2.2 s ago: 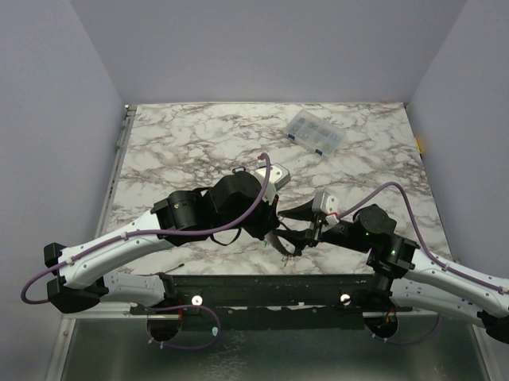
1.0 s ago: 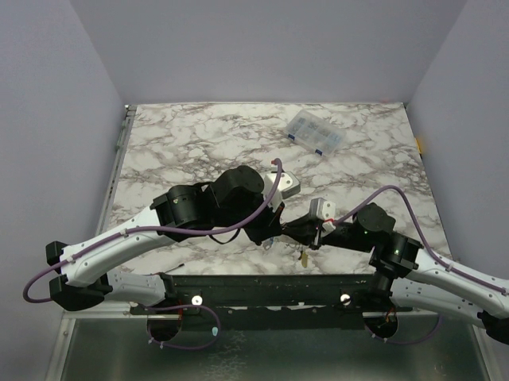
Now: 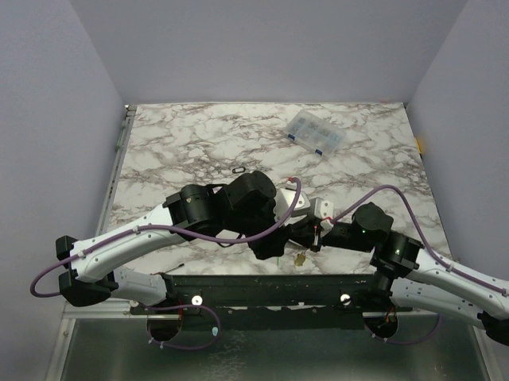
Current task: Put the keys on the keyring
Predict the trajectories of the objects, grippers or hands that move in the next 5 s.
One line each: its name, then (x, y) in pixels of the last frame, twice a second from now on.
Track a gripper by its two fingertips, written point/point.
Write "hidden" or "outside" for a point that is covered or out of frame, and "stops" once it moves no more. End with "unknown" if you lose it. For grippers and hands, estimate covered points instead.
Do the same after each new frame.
metal keyring plate with colored key tags: (289, 237) (296, 238) (312, 235) (321, 238) (320, 239) (320, 241) (319, 242) (319, 242) (318, 243) (314, 244) (308, 245)
robot's left gripper: (276, 235)/(283, 252) (257, 207)/(270, 229) (235, 181)/(262, 199) (228, 172)/(249, 177) (236, 170)/(248, 172) (237, 169)/(245, 171) (241, 169)/(246, 170) (246, 169)/(246, 169) (243, 165)/(243, 165) (245, 163)/(245, 163) (256, 181)/(256, 181)
robot's right gripper: (278, 232)/(278, 231) (288, 228)/(289, 227) (309, 215)/(310, 215) (316, 218)/(316, 218) (313, 221)/(314, 221) (313, 222)/(313, 222) (312, 224)/(312, 224) (311, 224)/(312, 224) (311, 225)/(311, 224) (305, 227)/(305, 227) (298, 227)/(298, 226)

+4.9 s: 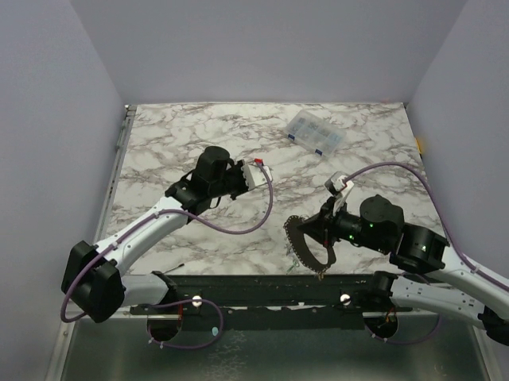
metal keyring plate with colored key tags: (309, 244) (307, 246) (303, 242) (300, 240) (292, 246) (292, 251) (293, 253) stops
key with black tag: hidden (258, 195) (255, 202) (256, 215) (258, 223) (263, 228) hidden hidden hidden hidden hidden
robot's left gripper: (255, 179)/(255, 179) (258, 188)/(258, 188) (254, 196)/(254, 196) (255, 210)/(255, 210) (257, 219)/(257, 219) (262, 227)/(262, 227) (267, 228)/(267, 228) (269, 228)/(269, 228) stops
robot's right gripper: (298, 225)/(298, 225) (296, 228)/(296, 228) (286, 227)/(286, 227) (284, 223)/(284, 223) (276, 230)/(276, 230) (275, 236)/(275, 236) (275, 237)/(275, 237) stops

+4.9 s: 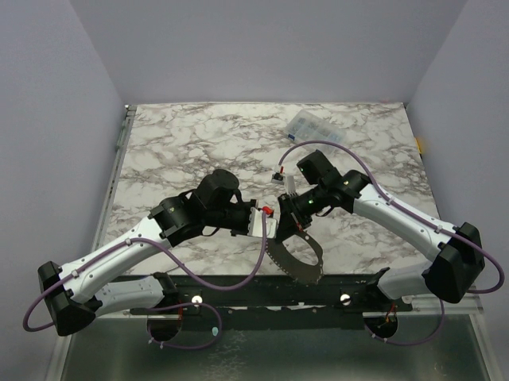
metal keyring plate with colored key tags: (294, 256) (294, 256) (294, 256) (294, 257) (291, 258) (289, 259) (286, 257) (283, 254) (281, 251) (279, 247) (279, 246)
key with black tag: hidden hidden hidden hidden (264, 249) (261, 249) hidden hidden (265, 220) (268, 215) (269, 214)
robot's left gripper: (269, 224)/(269, 224) (270, 226)/(270, 226) (270, 227)/(270, 227) (270, 225)/(270, 225) (272, 224)/(272, 224) (274, 221)/(273, 226) (275, 210)/(273, 225) (272, 199)/(272, 212) (267, 196)/(270, 205) (267, 208)/(269, 211) (268, 211)/(270, 214)
robot's right gripper: (276, 241)/(276, 241) (275, 240)/(275, 240) (275, 240)/(275, 240) (275, 242)/(275, 242) (273, 244)/(273, 244) (270, 245)/(270, 245) (268, 245)/(268, 245) (267, 242)/(267, 241) (265, 237)/(265, 237) (263, 231)/(263, 231) (263, 230)/(263, 230)

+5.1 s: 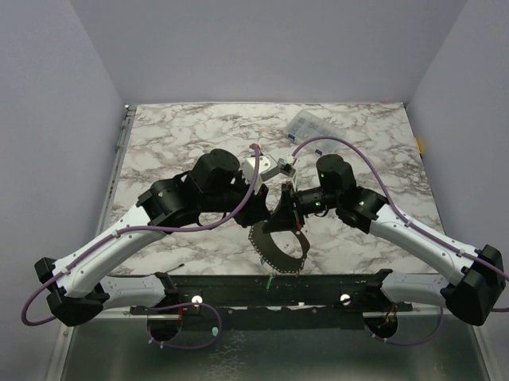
metal keyring plate with colored key tags: (279, 246) (279, 246) (279, 246) (279, 246) (279, 245) (271, 235) (263, 228) (268, 228) (265, 239) stops
robot's left gripper: (268, 212)/(271, 216) (267, 211)/(271, 217) (263, 212)/(267, 217) (268, 214)/(268, 215) (269, 213)/(269, 213) (267, 209)/(267, 209) (264, 205)/(264, 205) (264, 207)/(264, 207) (265, 215)/(265, 215) (270, 217)/(270, 217) (272, 218)/(272, 218)
robot's right gripper: (263, 230)/(263, 230) (264, 230)/(264, 230) (263, 230)/(263, 230) (263, 230)/(263, 230) (263, 228)/(264, 226) (262, 225)/(264, 219) (275, 217)/(281, 205) (289, 228)/(295, 205) (287, 230)/(290, 204) (284, 233)/(285, 208) (278, 240)/(276, 218)

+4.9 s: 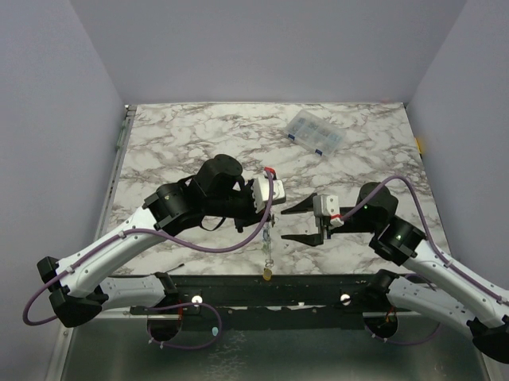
metal keyring plate with colored key tags: (268, 240) (268, 240) (269, 240) (271, 239) (273, 232) (274, 227) (284, 227) stops
key with black tag: (272, 220) (272, 220) (273, 220) (275, 222) (277, 220) (282, 217) (292, 214) (298, 215) (297, 214) stops
robot's left gripper: (271, 218)/(271, 218) (272, 218)/(272, 218) (273, 218)/(273, 218) (273, 215)/(273, 215) (275, 212)/(275, 212) (275, 213)/(275, 213) (283, 204)/(283, 204) (292, 208)/(292, 208) stops
robot's right gripper: (282, 237)/(280, 214) (274, 241)/(272, 218) (274, 241)/(272, 218) (277, 242)/(276, 221) (280, 230)/(283, 207) (286, 210)/(295, 191) (292, 213)/(300, 194) (301, 213)/(311, 194) (294, 215)/(297, 204) (291, 215)/(293, 208) (288, 214)/(290, 208)

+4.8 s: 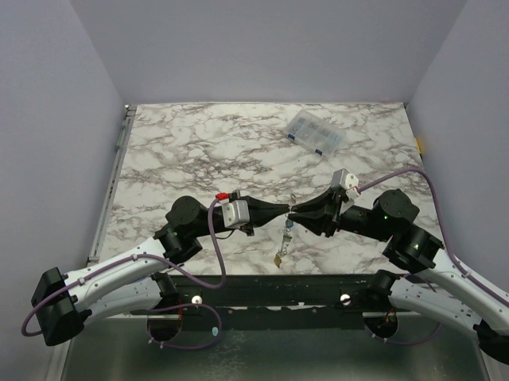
metal keyring plate with colored key tags: (288, 225) (286, 225) (284, 225) (282, 224) (283, 226) (286, 229) (290, 236) (290, 235) (289, 231) stops
robot's left gripper: (290, 208)/(290, 208) (289, 208)/(289, 208) (289, 208)/(289, 208) (289, 208)/(289, 208) (289, 208)/(289, 212) (285, 204)/(288, 216) (283, 198)/(285, 210) (281, 208)/(284, 216) (283, 206)/(286, 217) (285, 203)/(288, 215) (287, 199)/(290, 209)

